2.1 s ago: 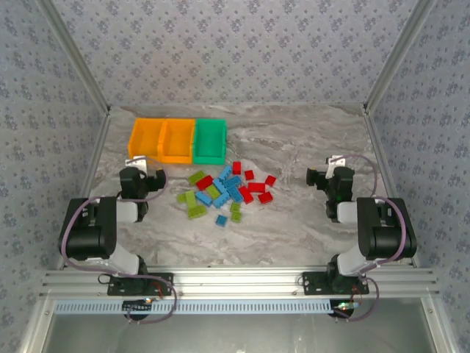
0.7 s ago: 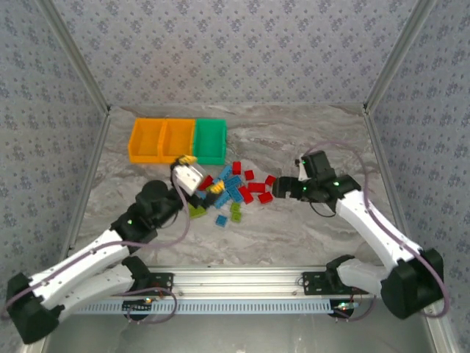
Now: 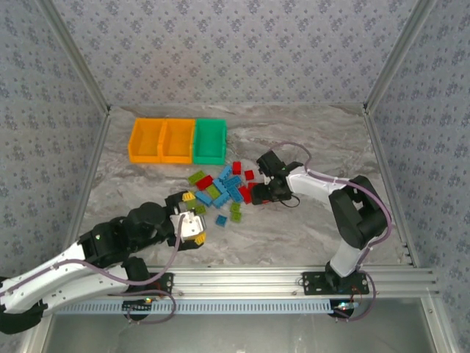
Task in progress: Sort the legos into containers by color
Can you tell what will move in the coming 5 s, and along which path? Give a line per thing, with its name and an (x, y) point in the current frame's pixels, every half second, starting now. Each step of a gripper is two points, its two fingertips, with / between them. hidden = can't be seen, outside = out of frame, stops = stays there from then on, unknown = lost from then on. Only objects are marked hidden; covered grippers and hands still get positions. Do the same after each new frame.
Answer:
red lego brick: (265, 197) hidden hidden (210, 148) stops
long green lego brick: (197, 212) (197, 212) (197, 212) (197, 212) (197, 212) (197, 212) (197, 212) (197, 212) hidden hidden (178, 146)
robot's left gripper: (195, 200)/(204, 231) (192, 196)/(204, 227) (162, 167)/(190, 181) (158, 167)/(187, 178) (144, 168)/(175, 173) (169, 192)/(189, 186) (183, 211)/(200, 204) (185, 216)/(205, 209) (184, 214)/(199, 209) (164, 150)/(177, 141) (172, 142)/(188, 131)
robot's right gripper: (257, 199)/(276, 196) (259, 198)/(270, 195) (218, 141)/(230, 138) (201, 141)/(214, 135) (213, 138)/(231, 131) (240, 202)/(263, 191) (240, 203)/(265, 194) (237, 203)/(261, 194) (236, 204)/(260, 195) (241, 197)/(267, 189) (258, 200)/(284, 194)

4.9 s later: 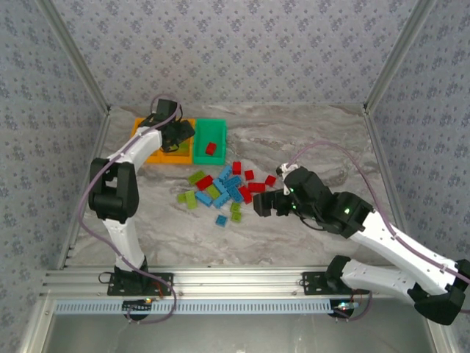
long blue lego brick: (203, 198) hidden hidden hidden hidden hidden (151, 138) hidden (153, 136) stops
robot's left gripper: (172, 143)/(188, 132) (200, 164)/(218, 159) (199, 209)/(214, 199) (198, 207)/(205, 200) (197, 194)/(201, 190) (150, 138)/(155, 134) (145, 138)/(152, 130) (178, 124)/(192, 119) (219, 189)/(229, 216) (216, 199)/(218, 231) (214, 197)/(217, 229)
robot's right gripper: (257, 199)/(283, 193) (257, 196)/(284, 192) (253, 195)/(280, 192) (258, 194)/(285, 191) (239, 204)/(263, 198) (245, 199)/(271, 194) (261, 202)/(288, 199) (264, 194)/(290, 195) (252, 179)/(268, 179) (245, 173)/(258, 173) (249, 173)/(257, 173)

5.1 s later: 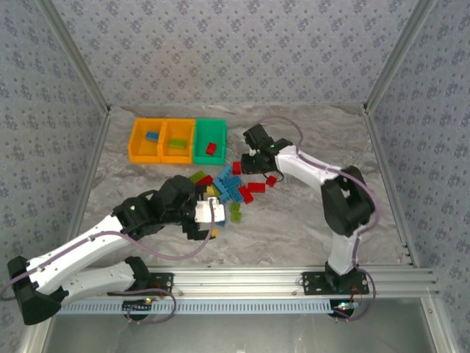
long green lego brick: hidden hidden hidden (184, 198) hidden hidden hidden hidden (186, 138) hidden (187, 138)
robot's left gripper: (213, 196)/(216, 227) (190, 170)/(205, 198) (180, 162)/(201, 186) (155, 151)/(183, 153) (167, 206)/(185, 194) (178, 208)/(193, 199) (182, 202)/(189, 199) (165, 159)/(171, 155) (172, 137)/(185, 131) (184, 163)/(199, 163) (169, 195)/(187, 199)
robot's right gripper: (245, 168)/(253, 167) (204, 141)/(211, 139) (203, 137)/(215, 135) (220, 163)/(237, 153) (224, 208)/(245, 192) (224, 205)/(246, 190) (223, 207)/(246, 191) (223, 207)/(246, 191) (238, 205)/(262, 191) (242, 203)/(268, 191) (233, 202)/(258, 190)

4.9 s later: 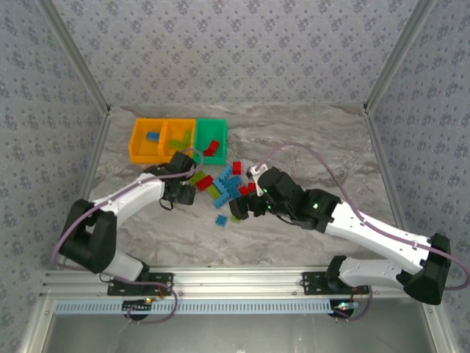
long green lego brick: (178, 196) (181, 198) (181, 199) hidden (184, 143) hidden (184, 146) (184, 146) (184, 146) (184, 146) hidden
small green lego brick: hidden (235, 207) (235, 207) (235, 207) (235, 207) hidden hidden hidden hidden (264, 210) hidden
robot's left gripper: (169, 194)/(187, 197) (174, 193)/(189, 195) (178, 196)/(187, 197) (178, 166)/(186, 166) (177, 129)/(188, 128) (188, 143)/(207, 147) (177, 198)/(197, 221) (182, 213)/(196, 241) (187, 216)/(198, 245) (168, 201)/(190, 221) (126, 189)/(157, 192)
robot's right gripper: (233, 202)/(258, 190) (236, 199)/(262, 188) (237, 199)/(262, 189) (237, 201)/(261, 190) (240, 203)/(264, 193) (238, 206)/(264, 196) (217, 225)/(235, 209) (214, 226)/(224, 213) (217, 219)/(222, 214) (200, 154)/(206, 150) (171, 148)/(176, 145)

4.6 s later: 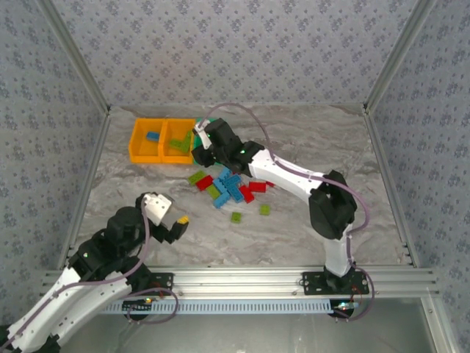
small blue lego brick: hidden hidden (145, 140) hidden hidden hidden (125, 210) hidden hidden hidden (154, 152)
robot's left gripper: (162, 198)/(186, 216) (119, 190)/(151, 191) (110, 192)/(142, 189) (110, 192)/(142, 189) (109, 193)/(141, 189) (125, 195)/(144, 176) (106, 215)/(116, 195) (115, 222)/(118, 215) (115, 209)/(117, 204) (146, 140)/(149, 137) (144, 130)/(153, 124)
robot's right gripper: (196, 152)/(202, 149) (163, 145)/(168, 142) (147, 143)/(152, 139) (142, 142)/(159, 131) (159, 144)/(180, 129) (211, 184)/(232, 167) (211, 195)/(232, 178) (208, 198)/(231, 180) (209, 198)/(231, 180) (204, 200)/(226, 184) (220, 200)/(244, 187)

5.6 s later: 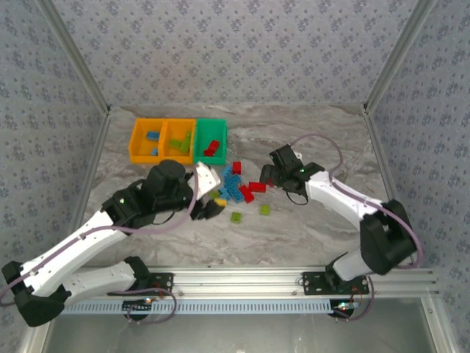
small red lego brick: (271, 181) hidden hidden hidden (207, 146) stops
robot's left gripper: (214, 183)/(225, 201) (212, 218)/(211, 247) (206, 209)/(208, 241) (182, 180)/(200, 207) (177, 174)/(198, 198) (173, 161)/(195, 167) (184, 175)/(198, 167) (185, 181)/(202, 171) (187, 183)/(201, 176) (187, 179)/(194, 176) (168, 132)/(176, 129)
robot's right gripper: (267, 176)/(292, 183) (268, 180)/(281, 186) (264, 170)/(270, 171) (207, 144)/(213, 143) (203, 133)/(215, 131) (234, 163)/(254, 155) (254, 188)/(276, 181) (259, 188)/(281, 181) (257, 190)/(279, 183) (239, 201)/(260, 191) (231, 202)/(252, 191)

